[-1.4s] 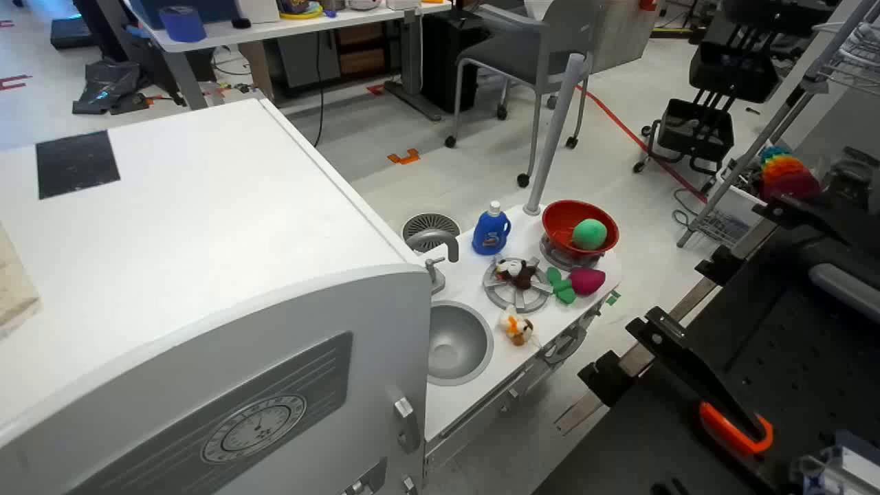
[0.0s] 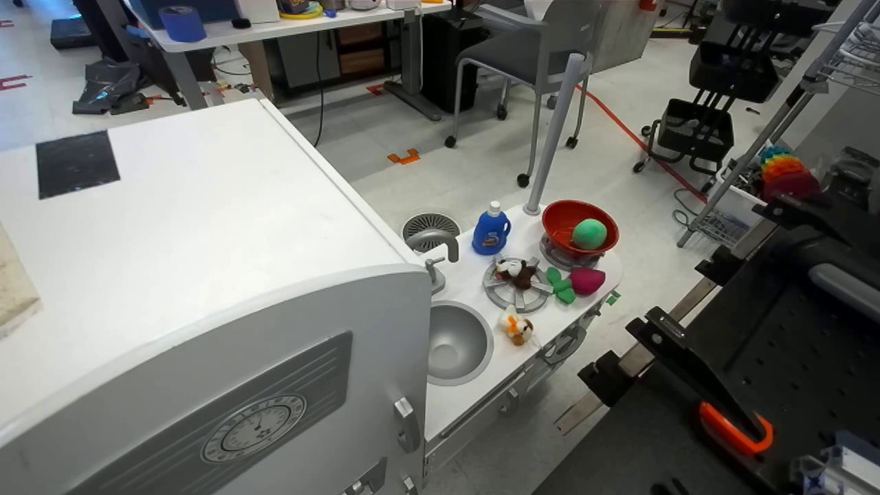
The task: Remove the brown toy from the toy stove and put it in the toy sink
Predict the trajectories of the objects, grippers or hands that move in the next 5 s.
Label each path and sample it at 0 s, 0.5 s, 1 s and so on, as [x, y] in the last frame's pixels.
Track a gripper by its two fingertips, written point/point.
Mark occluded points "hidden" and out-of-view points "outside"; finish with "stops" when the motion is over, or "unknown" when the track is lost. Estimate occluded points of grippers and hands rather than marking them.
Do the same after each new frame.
brown and white plush toy: [517, 272] [517, 272] [517, 272] [517, 272] [517, 272] [517, 272] [512, 275] [495, 287] [478, 298] [469, 313] [481, 321]
gripper: outside outside outside [590, 101]/[546, 121] [555, 201]/[518, 221] [528, 263]/[496, 287] [524, 261]/[503, 276] [527, 263]/[522, 266] [491, 274]/[488, 277] [466, 309]/[463, 313] [480, 313]/[478, 317]

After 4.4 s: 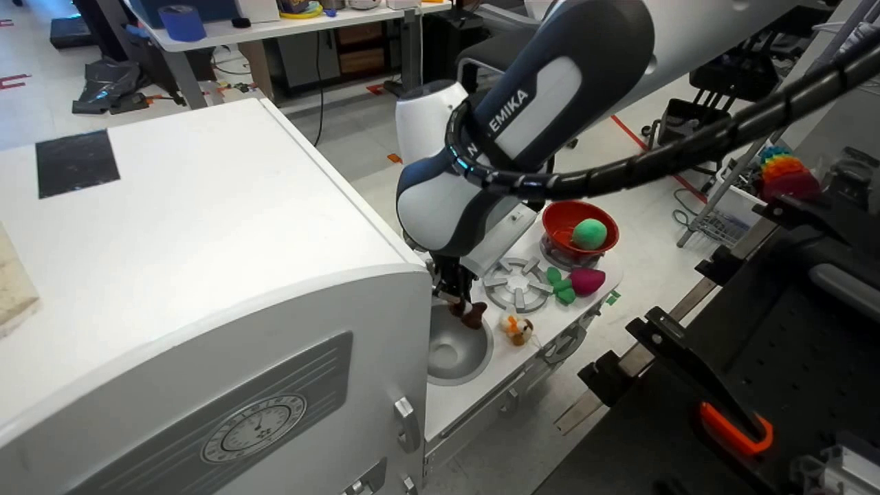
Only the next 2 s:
brown and white plush toy: [466, 311] [479, 323] [487, 316] [482, 320] [452, 347]
gripper: [465, 302]/[462, 306] [479, 316]/[477, 320] [490, 300]/[479, 318] [491, 306]/[467, 345] [517, 304]/[491, 337]

